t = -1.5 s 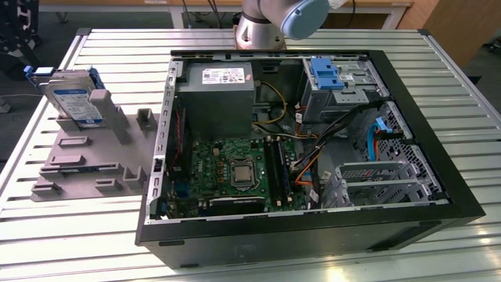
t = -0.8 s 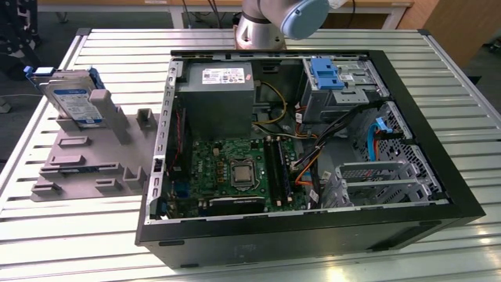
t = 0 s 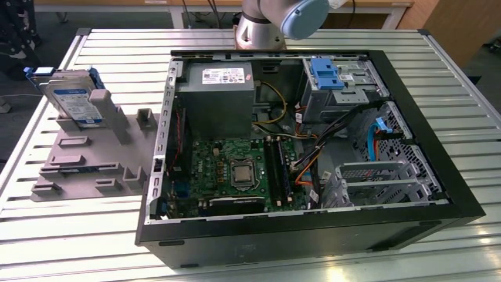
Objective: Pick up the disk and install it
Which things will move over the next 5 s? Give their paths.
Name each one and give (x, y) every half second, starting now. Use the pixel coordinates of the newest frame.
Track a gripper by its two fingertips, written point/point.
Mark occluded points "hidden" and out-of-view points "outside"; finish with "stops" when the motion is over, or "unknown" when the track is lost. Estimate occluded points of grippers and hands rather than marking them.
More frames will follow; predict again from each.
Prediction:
gripper: (37, 67)/(37, 67) (37, 67)/(37, 67) (37, 67)/(37, 67) (37, 67)/(37, 67) (41, 64)/(35, 71) (43, 63)/(36, 73) (46, 61)/(36, 73) (47, 61)/(37, 76) (47, 63)/(38, 77) stops

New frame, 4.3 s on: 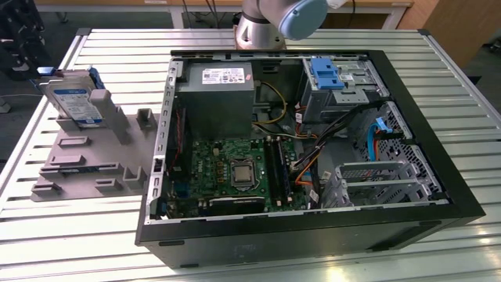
gripper: (47, 63)/(39, 78) (48, 63)/(38, 80) (47, 64)/(38, 81) (48, 65)/(38, 82) (49, 66)/(39, 83) (49, 68)/(40, 85) (51, 70)/(42, 87) (53, 72)/(44, 89) stops

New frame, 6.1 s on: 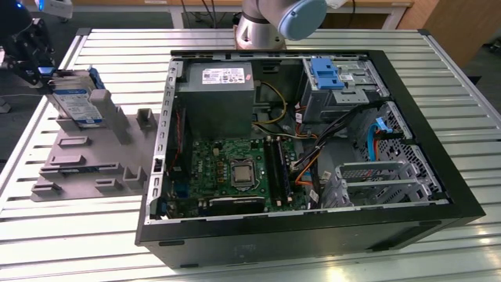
hard disk in blue caddy: (78, 99) (78, 99) (78, 99) (78, 99) (78, 99) (78, 99) (76, 97) (75, 94) (73, 92) (72, 89) (70, 86)
gripper: (57, 79)/(49, 95) (57, 81)/(50, 94) (56, 83)/(51, 93) (56, 83)/(51, 93) (56, 83)/(51, 93) (56, 82)/(50, 92) (54, 80)/(49, 90) (52, 77)/(47, 87) (50, 74)/(44, 84) (48, 71)/(42, 81) (45, 67)/(39, 77)

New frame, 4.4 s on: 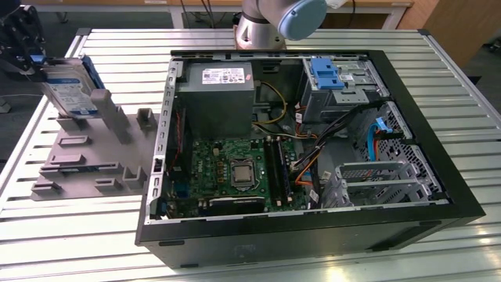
hard disk in blue caddy: (72, 89) (70, 86) (68, 83) (67, 80) (65, 78) (63, 75) (61, 71) (59, 67) (57, 64) (55, 61) (53, 57)
gripper: (48, 72)/(43, 82) (46, 68)/(40, 78) (43, 65)/(37, 75) (40, 61)/(34, 71) (38, 58)/(32, 68) (35, 54)/(29, 64) (32, 50)/(26, 60) (29, 46)/(23, 56) (26, 42)/(19, 52) (24, 38)/(16, 48) (21, 34)/(13, 43)

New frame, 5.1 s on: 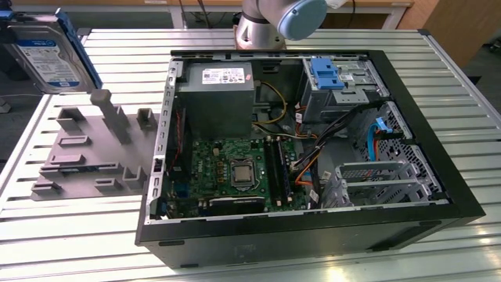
hard disk in blue caddy: (52, 56) (50, 52) (49, 50) (47, 47) (46, 46) (45, 44) (43, 42) (42, 39) (40, 36) stops
gripper: (20, 33)/(12, 43) (17, 29)/(9, 39) (14, 25)/(6, 35) (13, 23)/(5, 33) (13, 23)/(5, 33) (11, 20)/(3, 30) (8, 16)/outside (4, 11)/outside (2, 8)/outside stops

